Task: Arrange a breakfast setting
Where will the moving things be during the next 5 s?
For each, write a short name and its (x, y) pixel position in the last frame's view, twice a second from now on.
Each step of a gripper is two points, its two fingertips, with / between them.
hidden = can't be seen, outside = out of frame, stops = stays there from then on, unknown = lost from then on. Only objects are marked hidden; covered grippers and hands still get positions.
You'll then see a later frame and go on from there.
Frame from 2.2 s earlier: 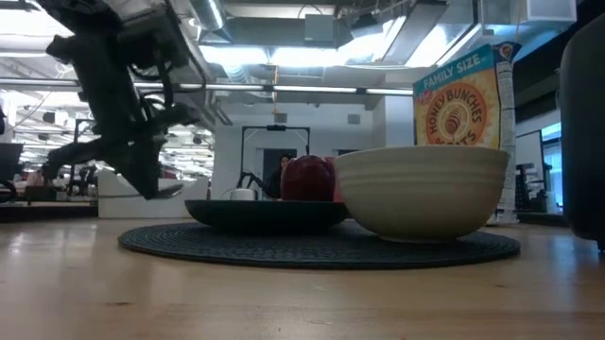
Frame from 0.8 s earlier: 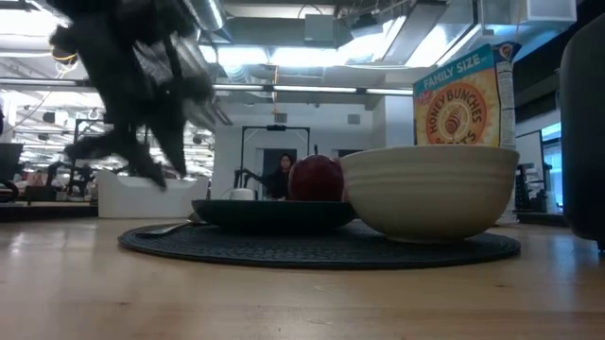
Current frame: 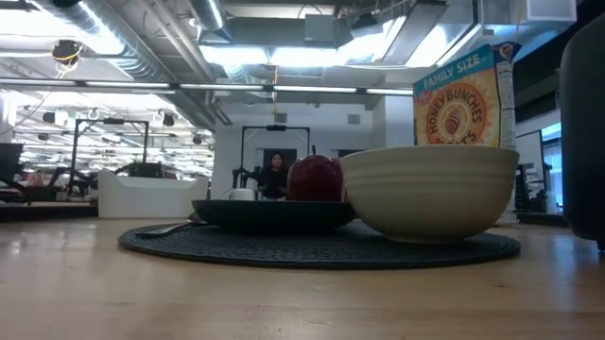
robot's left gripper: outside outside outside outside outside outside outside outside outside (137, 41)/(137, 41) (140, 81)/(140, 81)
robot's right gripper: outside outside outside outside outside outside outside outside outside (459, 22)/(459, 22) (479, 31)/(479, 31)

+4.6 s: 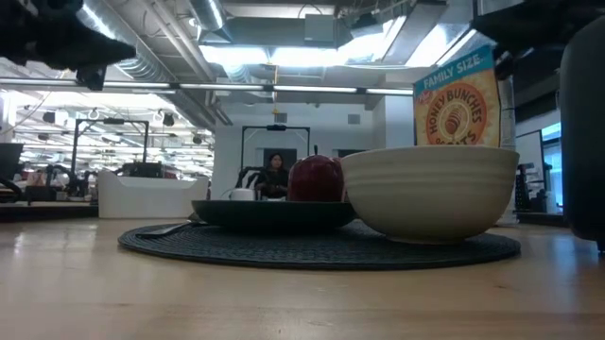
robot's left gripper: (135, 51)/(135, 51) (141, 84)/(140, 84) stops
robot's right gripper: (472, 16)/(472, 16) (479, 38)/(479, 38) (489, 45)/(489, 45) (493, 71)/(493, 71) (487, 77)/(487, 77) stops

